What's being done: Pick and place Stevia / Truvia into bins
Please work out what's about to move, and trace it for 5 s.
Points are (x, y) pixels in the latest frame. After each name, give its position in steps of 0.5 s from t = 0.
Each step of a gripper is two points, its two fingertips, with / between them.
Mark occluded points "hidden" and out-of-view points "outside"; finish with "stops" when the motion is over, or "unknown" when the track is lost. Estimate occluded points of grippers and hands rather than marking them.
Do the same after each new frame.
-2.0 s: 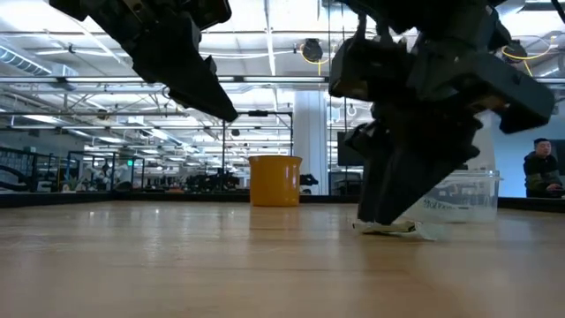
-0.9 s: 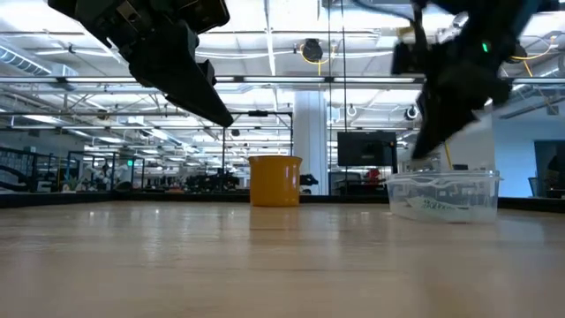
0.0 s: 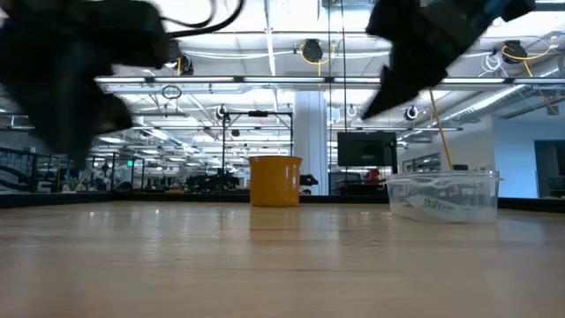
pale green sweetener packet: hidden hidden hidden hidden (230, 104) (372, 79) (416, 162) (423, 199) (429, 204) stops
robot's left gripper: (83, 166)/(58, 148) outside outside outside (222, 102)/(221, 102) (358, 79)/(358, 79) (406, 155)/(406, 155) (393, 143)/(398, 143) (327, 3)/outside outside outside
robot's right gripper: (368, 115)/(367, 118) (336, 79)/(335, 82) (330, 76)/(329, 79) (326, 69)/(325, 73) (375, 77)/(372, 83) (503, 105)/(490, 115) outside outside outside outside outside

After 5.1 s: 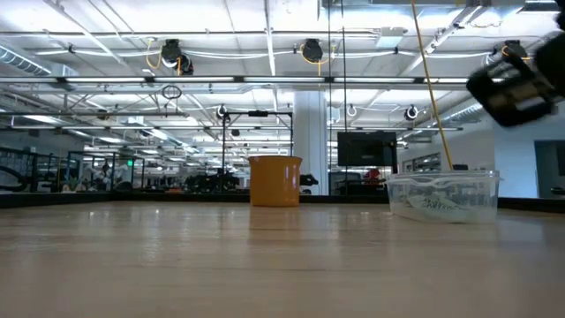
pale green sweetener packet: hidden (426, 156) (433, 198) stops
robot's left gripper: outside outside (301, 2)/outside (234, 35)/(236, 34) outside (149, 23)/(144, 14) (150, 48)/(143, 38) outside (133, 46)/(124, 36) outside (126, 25)/(116, 14)
robot's right gripper: outside (440, 138)/(439, 138) (438, 152)/(431, 152) (419, 21)/(411, 27) (451, 4)/(443, 11) (456, 37)/(450, 43) (472, 25)/(463, 33) (473, 31)/(464, 40) (469, 40)/(460, 49) (470, 50)/(461, 58) (472, 47)/(462, 56)

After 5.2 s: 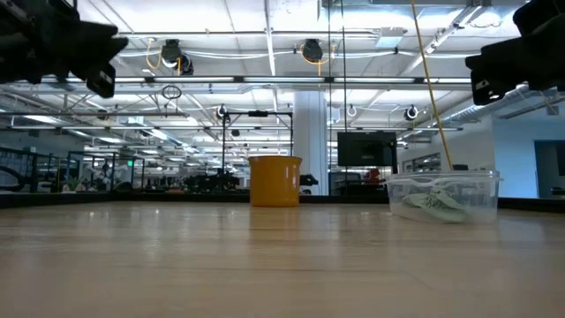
robot's left gripper: (127, 38)/(117, 28) (128, 69)/(119, 59) stops
robot's right gripper: (483, 47)/(470, 55) (491, 68)/(477, 76) (488, 51)/(474, 59) stops

